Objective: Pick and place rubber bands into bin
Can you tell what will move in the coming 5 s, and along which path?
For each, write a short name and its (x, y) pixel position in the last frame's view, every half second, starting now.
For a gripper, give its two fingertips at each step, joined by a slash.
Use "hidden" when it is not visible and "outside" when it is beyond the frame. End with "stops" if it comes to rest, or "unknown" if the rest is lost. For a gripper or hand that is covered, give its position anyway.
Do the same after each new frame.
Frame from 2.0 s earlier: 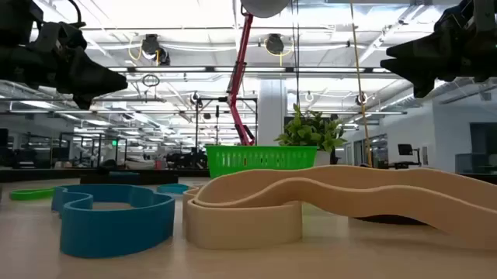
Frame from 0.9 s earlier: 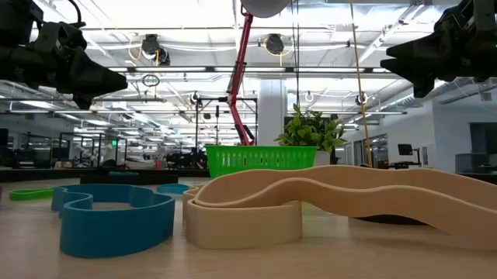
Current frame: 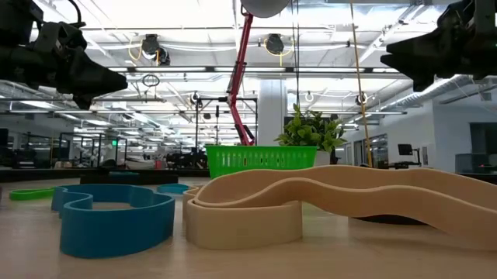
thin red rubber band: hidden hidden hidden hidden hidden hidden hidden hidden hidden (351, 136) (315, 67)
robot's right gripper: (389, 62)/(384, 71) (389, 71)/(384, 79) (379, 96)/(379, 98) (356, 86)/(357, 86) (364, 91)/(370, 96) (386, 142)/(394, 143) (379, 169)/(389, 168) (388, 189)/(399, 188) (418, 208)/(420, 208) (375, 170)/(375, 170) (307, 16)/(307, 16)

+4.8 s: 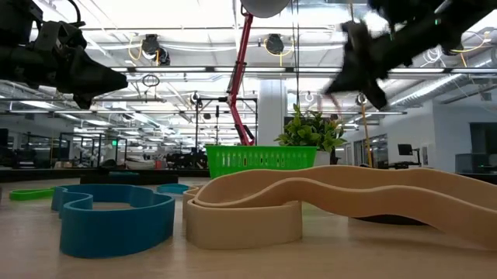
thin red rubber band: (329, 109) (294, 5) hidden hidden hidden hidden hidden hidden hidden hidden hidden
robot's left gripper: (128, 85)/(127, 80) (128, 85)/(127, 80) (128, 85)/(127, 80) (128, 85)/(127, 80) (128, 85)/(126, 80) (128, 85)/(126, 80) (130, 87)/(128, 81) (139, 112)/(138, 109) (138, 159)/(138, 159) (129, 178)/(128, 179) (127, 182)/(127, 183)
robot's right gripper: (319, 86)/(319, 86) outside (261, 57)/(261, 57) (263, 145)/(263, 145) (264, 153)/(264, 153) (262, 142)/(265, 145) (294, 64)/(298, 73) (313, 58)/(318, 66) (312, 63)/(317, 70) (317, 80)/(322, 87) (311, 72)/(317, 80)

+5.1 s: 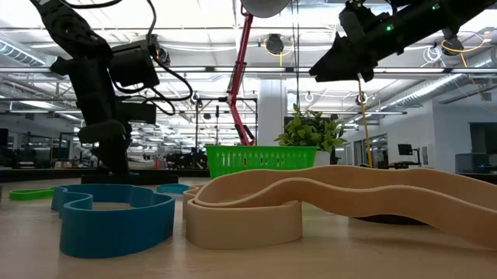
large black rubber band: (129, 179) (147, 143) (175, 76) (208, 53) (240, 105) (244, 138) (241, 142) (239, 145) hidden hidden hidden
robot's left gripper: (127, 182)/(127, 182) (136, 156)/(136, 156) (186, 46)/(186, 46) (216, 20)/(216, 19) (241, 77)/(241, 77) (244, 121)/(244, 120) (248, 119)/(248, 118) (241, 107)/(241, 99) (204, 57)/(203, 47) (136, 125)/(140, 124) (126, 162)/(132, 163)
robot's right gripper: (311, 72)/(317, 80) (311, 72)/(317, 80) (311, 72)/(316, 79) (307, 61)/(313, 69) stops

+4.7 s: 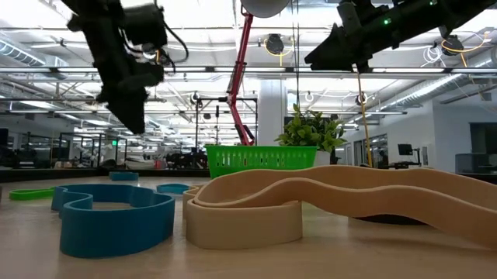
wide teal rubber band: (124, 176) (124, 176) (124, 176) (124, 176) (128, 172) (148, 136) (186, 29) (212, 68) (238, 107) (244, 129) (247, 141)
robot's left gripper: (137, 136)/(142, 136) (123, 166)/(130, 168) (127, 181)/(134, 182) (129, 184)/(130, 185) (131, 175)/(132, 175) (160, 107)/(160, 107) outside outside (245, 67)/(245, 66) (250, 123)/(251, 121) (252, 126)/(254, 121)

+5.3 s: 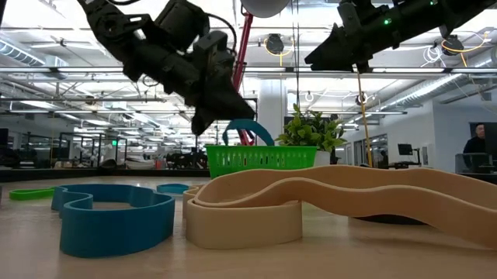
small blue rubber band: (173, 188) (173, 188) (173, 188) (173, 188) (173, 188) (173, 188) (172, 189) (166, 160) (197, 68) (237, 66) (249, 111)
robot's left gripper: (252, 117)/(254, 112) (245, 49)/(244, 28) (200, 89)/(190, 79) (180, 145)/(171, 143) (180, 186)/(170, 188) (178, 191)/(167, 193) (173, 193)/(170, 193) (166, 168)/(166, 168) (204, 53)/(204, 53) (232, 70)/(232, 69) (241, 131)/(241, 131)

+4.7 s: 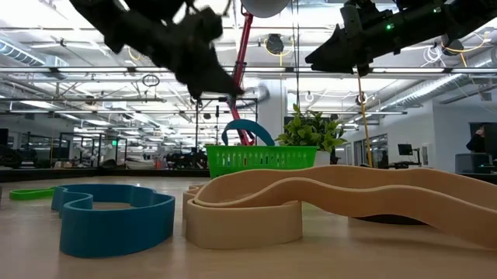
small blue rubber band: (248, 96) (249, 121) (250, 142) hidden hidden hidden hidden hidden hidden hidden hidden
thin tan rubber band: (211, 191) (211, 191) (211, 191) (211, 191) (211, 191) (211, 191) (211, 191) (211, 191) (211, 191) (210, 191) (226, 128)
robot's left gripper: (242, 95)/(242, 95) (240, 141)/(240, 141) (243, 140)/(243, 140) (243, 124)/(245, 119) (226, 42)/(221, 23) (185, 102)/(178, 92) (190, 162)/(185, 160) (198, 186)/(194, 190) (195, 189)/(193, 191) (190, 187)/(190, 187) (206, 94)/(206, 94)

